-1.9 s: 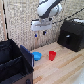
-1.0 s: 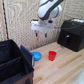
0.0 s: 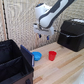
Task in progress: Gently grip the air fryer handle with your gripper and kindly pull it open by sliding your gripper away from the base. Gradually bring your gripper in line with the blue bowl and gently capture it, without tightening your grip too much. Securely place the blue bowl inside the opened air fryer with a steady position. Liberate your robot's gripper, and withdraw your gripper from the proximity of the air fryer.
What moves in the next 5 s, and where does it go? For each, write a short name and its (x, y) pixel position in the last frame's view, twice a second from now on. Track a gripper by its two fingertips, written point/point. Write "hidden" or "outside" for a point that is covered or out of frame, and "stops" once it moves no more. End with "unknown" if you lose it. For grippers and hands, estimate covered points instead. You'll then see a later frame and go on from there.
black air fryer drawer: (73, 39) (73, 39) (73, 39) (73, 39) (73, 39) (73, 39) (73, 39) (73, 39) (73, 39) (69, 40) (67, 42)
gripper: (48, 39)/(41, 37) (49, 39)/(43, 37) (53, 40)/(47, 38) (57, 39)/(52, 37) (62, 39)/(57, 37) (68, 40)/(63, 38) (72, 41)/(66, 39) (69, 40)/(67, 39) (69, 41)/(66, 40) (64, 42)/(62, 41) (61, 43)/(58, 42)

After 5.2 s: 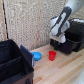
black air fryer drawer: (66, 43) (65, 43) (65, 44) stops
gripper: (59, 44)/(57, 43) (58, 48)/(56, 47) (58, 46)/(55, 45) (59, 39)/(53, 37) (54, 36)/(48, 35) (49, 38)/(42, 37) (47, 42)/(39, 42) (46, 46)/(38, 46) (45, 50)/(37, 51) (46, 55)/(38, 55) (45, 57)/(38, 57)

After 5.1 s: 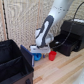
blue bowl: (36, 56) (36, 56) (35, 51) (35, 43) (37, 36) (44, 28) (53, 23) (60, 25) (62, 29) (63, 35) (63, 38)
gripper: (45, 57)/(38, 57) (42, 57)/(40, 57) (40, 51)/(40, 51) (40, 43)/(40, 43) (41, 37)/(41, 37) (49, 28)/(49, 28) (59, 24)/(58, 24) (66, 26)/(66, 26) (67, 31)/(67, 31) (69, 36)/(69, 36) (67, 41)/(67, 41)

